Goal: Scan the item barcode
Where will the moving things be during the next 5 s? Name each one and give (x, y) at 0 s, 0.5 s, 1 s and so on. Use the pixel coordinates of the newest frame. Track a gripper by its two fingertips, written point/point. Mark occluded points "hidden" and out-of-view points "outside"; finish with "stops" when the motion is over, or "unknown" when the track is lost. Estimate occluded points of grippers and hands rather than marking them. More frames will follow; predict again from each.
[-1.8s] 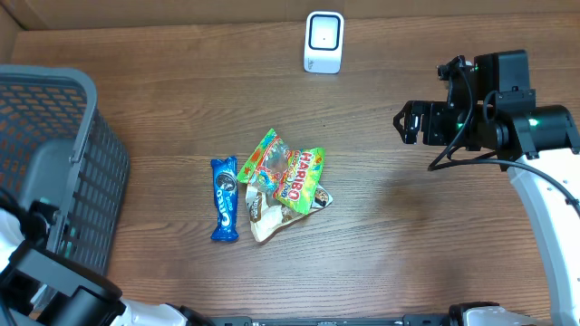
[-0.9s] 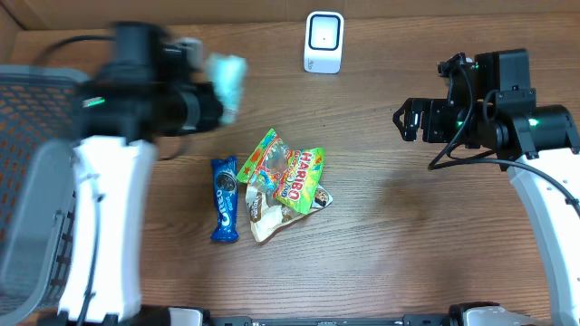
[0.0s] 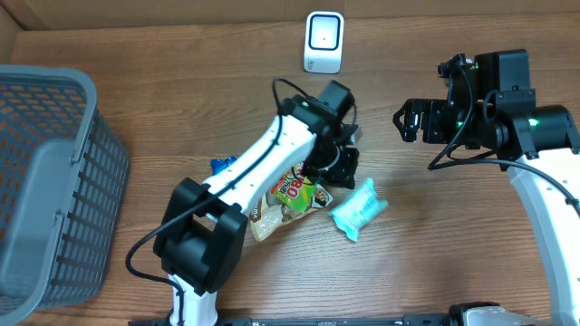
teal snack packet: (359, 209) (365, 218) (365, 218) (365, 218) (365, 218) (365, 218) (365, 218) (365, 218) (371, 218) stops
robot's left gripper: (344, 184)/(350, 184) (298, 166)/(317, 164) (274, 147)/(294, 145) (278, 173)/(298, 173) (327, 203)/(347, 207) (343, 207)/(367, 216) (350, 224)/(369, 234) (347, 224)/(365, 233) (355, 234)/(358, 235) (361, 219)/(361, 219) (361, 197)/(365, 197)
robot's right gripper: (394, 119)/(438, 120) (395, 129)/(439, 131) (394, 129)/(436, 133) (395, 131)/(438, 138) (406, 128)/(449, 137) (403, 134)/(445, 145) (403, 133)/(445, 144) (403, 130)/(445, 140) (406, 130)/(448, 140) (407, 126)/(450, 137) (417, 129)/(460, 145)

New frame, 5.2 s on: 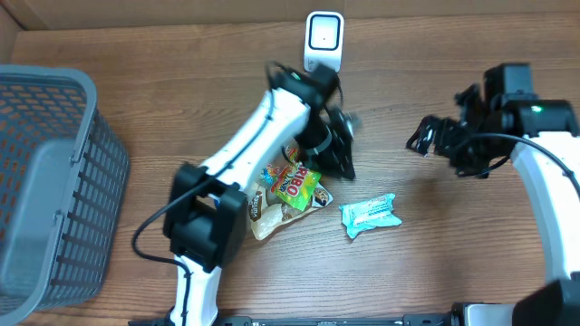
teal snack packet: (370, 215) (370, 215) (370, 215) (383, 198) (393, 184) hidden (430, 184) (430, 184) (424, 179) (423, 184) (449, 164)
robot's left gripper: (345, 179)/(351, 180) (284, 105)/(305, 105) (273, 109)/(300, 110) (269, 109)/(303, 110) (269, 109)/(303, 110) (265, 108)/(299, 109) (261, 107)/(302, 109) stops
robot's right gripper: (407, 146)/(447, 162) (382, 195)/(414, 207) (375, 208)/(396, 217) (382, 207)/(382, 207) (409, 174)/(409, 174) (395, 181)/(401, 182) (440, 167)/(472, 194) (435, 178)/(456, 195) (434, 177)/(439, 181) (436, 178)/(436, 178) (423, 170)/(423, 170)

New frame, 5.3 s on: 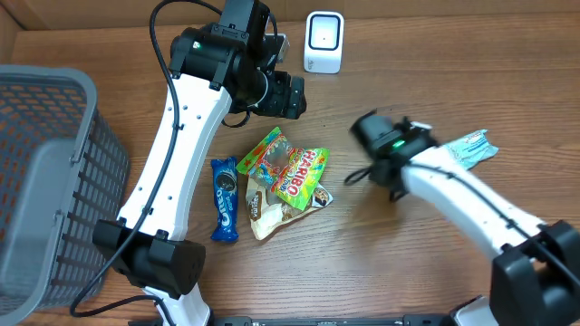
teal snack packet: (466, 151) (466, 151) (462, 149) (443, 151) (408, 166) (361, 184) (339, 194) (332, 193) stops
robot's left gripper: (259, 105)/(300, 107) (256, 104)/(302, 106) (256, 103)/(303, 106) (258, 95)/(305, 97) (249, 84)/(297, 88) (246, 81)/(295, 85) stops
robot's right gripper: (399, 174)/(408, 177) (473, 151)/(492, 176) (480, 148)/(481, 148) (463, 146)/(463, 146) (411, 156)/(411, 156) (365, 174)/(365, 174) (324, 176)/(332, 174) (353, 154)/(375, 157) (349, 184)/(372, 185) stops

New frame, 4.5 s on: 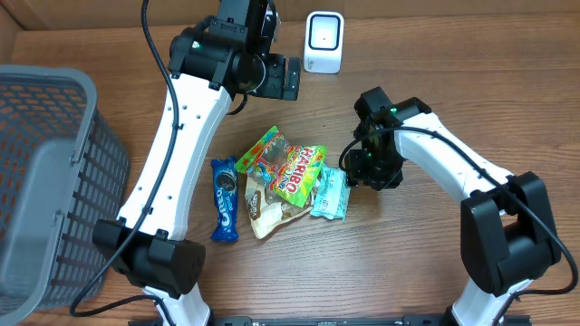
teal snack packet: (332, 193) (332, 193) (332, 193) (343, 185) (354, 176) (366, 167) stops
green Haribo bag: (283, 166) (283, 166) (283, 166) (282, 165) (281, 164) (278, 160) (272, 152) stops
robot's left gripper: (245, 79)/(294, 82) (245, 79)/(294, 82) (245, 79)/(294, 83) (246, 77)/(294, 80) (246, 77)/(294, 80) (246, 77)/(294, 80) (246, 77)/(294, 80) (246, 77)/(294, 80) (246, 74)/(295, 77) (248, 66)/(297, 70) (248, 67)/(297, 70)
robot's right gripper: (347, 186)/(370, 187) (346, 184)/(371, 185) (343, 179)/(369, 182) (340, 187)/(359, 189) (347, 183)/(367, 183) (367, 132)/(394, 131) (370, 119)/(398, 125) (377, 127)/(407, 135) (375, 136)/(408, 144) (368, 150)/(398, 159) (373, 168)/(392, 173)

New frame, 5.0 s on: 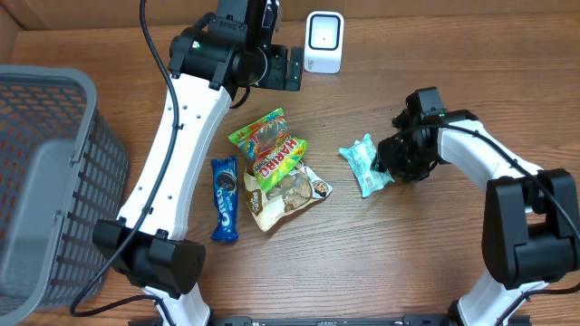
teal snack packet: (367, 165) (348, 169) stops
robot's right gripper: (373, 168)/(392, 173) (347, 182)/(364, 186) (355, 140)/(383, 127) (351, 155)/(366, 147) (359, 165)/(362, 165) stops

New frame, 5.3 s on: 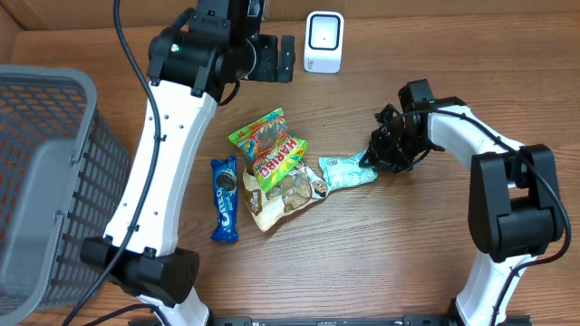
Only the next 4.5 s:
teal snack packet: (348, 171) (348, 171) (348, 171) (348, 171) (352, 165) (361, 143) (370, 122) (373, 124) (378, 128) (381, 128)
robot's left gripper: (238, 55)/(289, 58) (238, 55)/(289, 58) (238, 55)/(289, 58) (238, 55)/(289, 58) (238, 55)/(289, 58) (238, 55)/(289, 57) (238, 55)/(289, 58) (238, 55)/(289, 57) (220, 50)/(271, 45) (204, 47)/(255, 37)
robot's right gripper: (363, 166)/(365, 167) (363, 166)/(365, 167) (363, 166)/(365, 167) (363, 166)/(365, 167) (365, 160)/(366, 160) (376, 114)/(376, 114) (388, 114)/(388, 114) (390, 117)/(390, 117) (393, 120)/(393, 120) (396, 120)/(397, 120)

